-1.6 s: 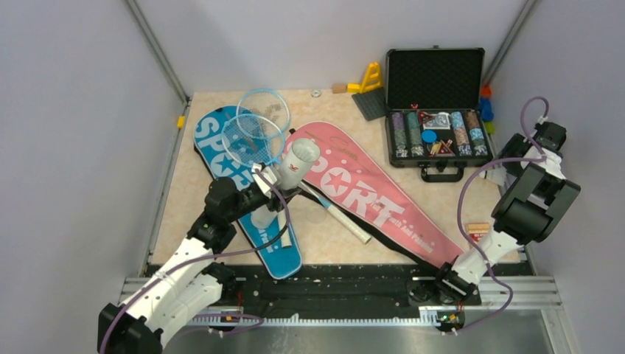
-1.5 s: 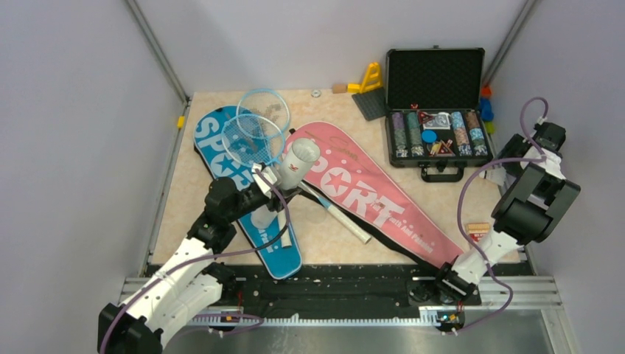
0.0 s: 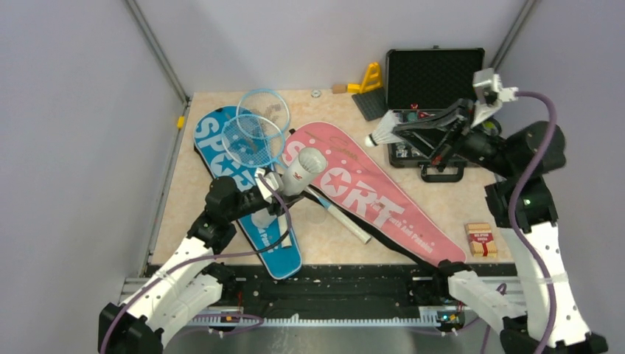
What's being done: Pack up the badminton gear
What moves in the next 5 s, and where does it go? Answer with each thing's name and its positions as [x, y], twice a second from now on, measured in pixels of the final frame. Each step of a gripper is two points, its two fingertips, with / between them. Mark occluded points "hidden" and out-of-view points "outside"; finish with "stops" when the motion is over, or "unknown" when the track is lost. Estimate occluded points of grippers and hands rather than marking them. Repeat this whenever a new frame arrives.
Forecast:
white shuttlecock: [384, 130] [336, 141] [310, 150] [307, 154] [307, 154] [305, 155] [304, 156] [289, 143] [263, 134] [246, 131] [248, 131]
white shuttlecock tube: [288, 188] [288, 186] [287, 184] [287, 184] [287, 185] [285, 185] [284, 185] [275, 179] [261, 178] [254, 178] [255, 178]
robot's left gripper: [296, 179]/[304, 195] [298, 177]/[305, 193] [297, 176]/[304, 192] [295, 175]/[303, 190] [296, 177]/[304, 192] [297, 178]/[304, 194] [294, 177]/[302, 192] [281, 169]/[293, 181] [253, 165]/[269, 171] stops
robot's right gripper: [392, 125]/[392, 124] [330, 133]/[330, 133] [299, 152]/[299, 151] [293, 156]/[296, 150] [315, 149]/[336, 121] [307, 158]/[327, 131] [298, 156]/[316, 129] [345, 131]/[376, 107] [323, 204]/[340, 198] [321, 215]/[332, 213] [325, 214]/[330, 213]

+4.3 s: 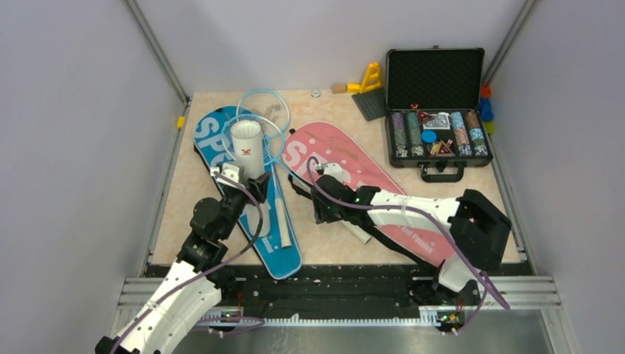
white shuttlecock: [246, 131] [247, 131] [255, 134] [278, 151] [290, 161] stops
white shuttlecock tube: [253, 178] [255, 178] [260, 180] [272, 188] [279, 193] stops
clear round tube lid: [313, 212] [313, 212] [313, 212] [323, 132] [313, 142] [295, 161] stops
robot's left gripper: [253, 166]/[269, 171] [254, 166]/[270, 171] [259, 167]/[274, 173] [284, 180]/[295, 193] [290, 185]/[299, 200] stops
robot's right gripper: [317, 214]/[329, 211] [325, 215]/[333, 215] [329, 211]/[329, 211] [346, 140]/[346, 140] [308, 127]/[308, 127] [298, 152]/[298, 151] [293, 152]/[293, 151] [295, 148]/[295, 148] [299, 142]/[299, 142] [302, 141]/[302, 141] [292, 151]/[292, 150]

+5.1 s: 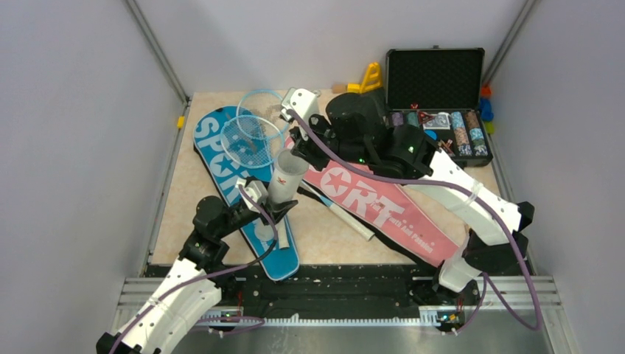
white shuttlecock tube: [279, 194] [279, 194] [279, 194] [279, 194] [278, 194] [277, 193] [271, 187] [265, 181] [273, 183] [279, 188] [287, 189]
clear round tube lid: [292, 161] [292, 160] [292, 160] [292, 160] [291, 160] [288, 158] [274, 146] [260, 133] [262, 134] [271, 139] [276, 139]
robot's left gripper: [288, 186]/[298, 200] [288, 186]/[297, 200] [287, 186]/[297, 201] [287, 186]/[297, 201] [288, 186]/[297, 202] [288, 187]/[297, 202] [285, 185]/[295, 200] [267, 171]/[282, 180] [282, 169]/[294, 183] [291, 179]/[300, 196] [292, 176]/[303, 199]
robot's right gripper: [292, 151]/[292, 150] [296, 146]/[297, 145] [296, 147]/[297, 146] [295, 156]/[302, 142] [287, 159]/[300, 135] [279, 164]/[290, 140] [284, 160]/[302, 136] [314, 167]/[337, 132] [273, 191]/[289, 159] [265, 179]/[284, 151] [262, 184]/[275, 164]

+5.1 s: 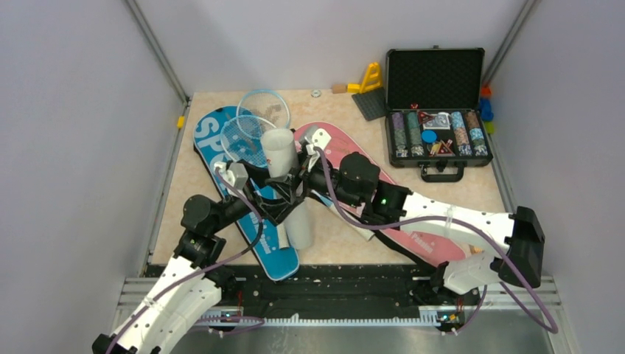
white shuttlecock tube: [289, 189] [373, 130] [402, 161] [403, 172] [400, 180] [401, 177] [401, 177] [401, 179] [401, 182] [412, 183] [412, 183]
clear round tube lid: [277, 138] [344, 77] hidden hidden [348, 149] [352, 146] [351, 146] [350, 148] [348, 153] hidden hidden
pink racket bag: [365, 193] [365, 193] [365, 193] [365, 193] [365, 193] [365, 193] [365, 193] [359, 194] [349, 194] [355, 174] [355, 174]
light blue badminton racket: [298, 178] [298, 178] [298, 178] [298, 178] [298, 178] [298, 178] [297, 178] [294, 181] [288, 186] stops
robot's left gripper: [288, 172]/[302, 196] [271, 167]/[292, 182] [254, 179]/[279, 176] [247, 181]/[273, 176] [243, 182]/[268, 173] [248, 186]/[272, 176] [245, 189]/[270, 179] [243, 191]/[268, 181] [243, 191]/[268, 182] [232, 194]/[257, 182] [206, 217]/[222, 195]
robot's right gripper: [267, 178]/[282, 159] [343, 110]/[364, 93] [372, 143]/[385, 127] [370, 149]/[389, 129] [372, 150]/[400, 137] [352, 197]/[369, 179] [359, 215]/[373, 194] [351, 217]/[363, 194] [338, 214]/[351, 191] [352, 182]/[377, 174] [327, 165]/[351, 156]

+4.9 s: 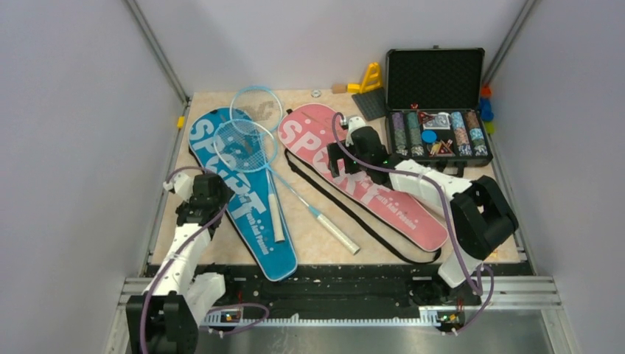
blue racket bag: [243, 188] [243, 188] [229, 187] [215, 187] [239, 184] [259, 183] [259, 183] [261, 185] stops
robot's left gripper: [206, 214]/[223, 192] [220, 205]/[230, 190] [235, 187]/[235, 187] [208, 179]/[208, 179] [246, 169]/[246, 169] [279, 171]/[279, 171] [277, 172]/[277, 172] [260, 175]/[275, 168] [266, 200]/[279, 196] [275, 203]/[283, 200] [283, 199]/[283, 199]
robot's right gripper: [330, 166]/[354, 158] [321, 172]/[343, 163] [327, 173]/[349, 163] [321, 175]/[341, 161] [304, 189]/[320, 170] [300, 189]/[318, 174] [282, 203]/[293, 195] [286, 202]/[287, 202] stops

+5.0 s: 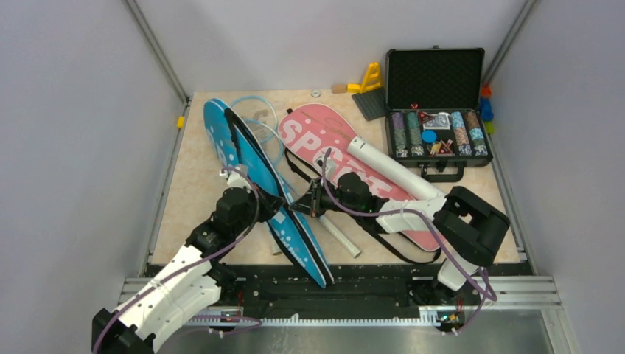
blue racket bag: [265, 189] [258, 195] [252, 201] [251, 202] [249, 201] [254, 202] [298, 189] [325, 198] [323, 197] [321, 196] [318, 196]
light blue badminton racket: [290, 188] [291, 187] [292, 186] [292, 186] [292, 186] [292, 186] [302, 164] [307, 156] stops
robot's left gripper: [283, 199]/[283, 199] [270, 213]/[270, 213] [271, 220]/[271, 220] [271, 215]/[271, 215] [269, 215]/[269, 215] [271, 211]/[271, 211] [286, 214]/[286, 213] [304, 183]/[325, 179] [280, 197]/[304, 188] [281, 196]/[305, 189] [254, 211]/[277, 199]
robot's right gripper: [290, 206]/[290, 205] [306, 193]/[306, 193] [283, 190]/[295, 181] [278, 223]/[284, 199] [281, 217]/[285, 205] [289, 206]/[289, 205] [341, 182]/[342, 182] [360, 185]/[361, 185] [362, 184]/[362, 184] [358, 184]/[358, 184] [355, 185]/[356, 185]

